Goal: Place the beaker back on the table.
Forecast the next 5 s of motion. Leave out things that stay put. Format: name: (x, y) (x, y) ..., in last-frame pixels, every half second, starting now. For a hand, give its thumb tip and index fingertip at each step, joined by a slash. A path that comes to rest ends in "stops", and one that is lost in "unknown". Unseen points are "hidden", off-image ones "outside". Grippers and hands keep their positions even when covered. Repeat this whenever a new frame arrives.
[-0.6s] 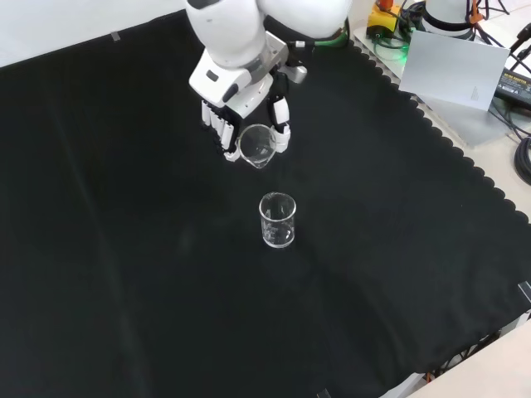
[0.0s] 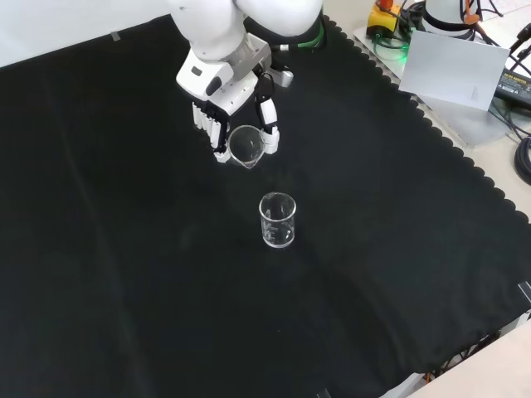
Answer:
clear glass beaker: (246, 148) (246, 153) (246, 159) (246, 168) (246, 177) (245, 182) (245, 185) (246, 184) (244, 183) (240, 185) (236, 190)
white five-fingered robot hand: (269, 149)/(223, 158) (270, 152)/(225, 162) (270, 156)/(226, 167) (269, 165)/(225, 175) (268, 175)/(224, 183) (267, 180)/(223, 188) (266, 183)/(222, 190) (267, 181)/(224, 189) (265, 179)/(222, 187) (262, 177)/(219, 185) (260, 175)/(210, 185)

